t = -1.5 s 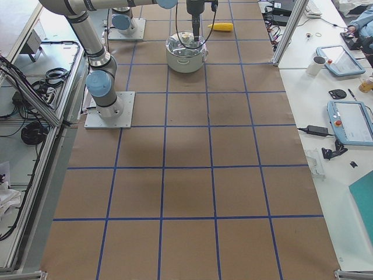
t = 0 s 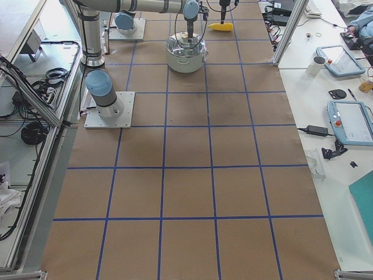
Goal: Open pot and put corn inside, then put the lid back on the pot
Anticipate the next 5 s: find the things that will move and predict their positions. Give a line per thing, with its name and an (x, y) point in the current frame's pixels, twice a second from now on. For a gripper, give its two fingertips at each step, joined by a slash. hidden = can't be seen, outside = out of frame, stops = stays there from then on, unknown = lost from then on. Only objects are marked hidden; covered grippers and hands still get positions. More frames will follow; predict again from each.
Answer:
yellow corn cob: (221, 27) (221, 26) (221, 25) (220, 19) (218, 9) (210, 12) (196, 25) (188, 35) (188, 37) (188, 39) (188, 46)
robot's left gripper: (221, 18)/(220, 25) (220, 23)/(220, 29) (219, 27)/(220, 32) (219, 23)/(220, 26) (217, 16)/(217, 17) (209, 20)/(209, 21) (192, 36)/(192, 36) (186, 44)/(186, 45) (185, 45)/(185, 46) (185, 48)/(185, 48) (185, 45)/(185, 50)

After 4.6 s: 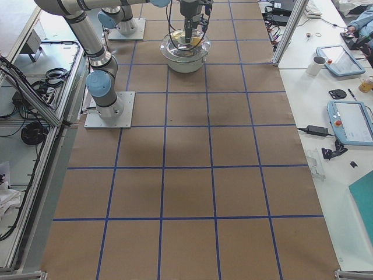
yellow corn cob: (188, 40) (188, 48) (187, 49) stops
glass pot lid: (185, 45) (185, 45) (185, 44) (185, 42) (187, 40) (190, 37) (188, 39) (186, 41) stops
robot's left gripper: (185, 48)/(185, 48) (185, 44)/(185, 50) (184, 35)/(184, 44) (197, 14)/(198, 22) outside/(210, 3) outside outside outside stops

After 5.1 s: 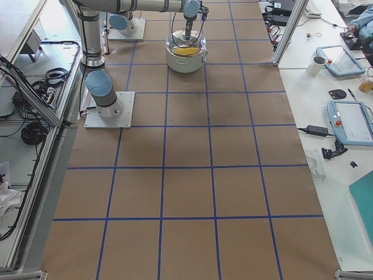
robot's right gripper: (189, 36)/(188, 41) (188, 38)/(187, 42) (188, 38)/(187, 42) (188, 38)/(187, 42) (188, 38)/(187, 43) (190, 31)/(188, 39) (192, 25)/(192, 34) (196, 31)/(197, 42) stops

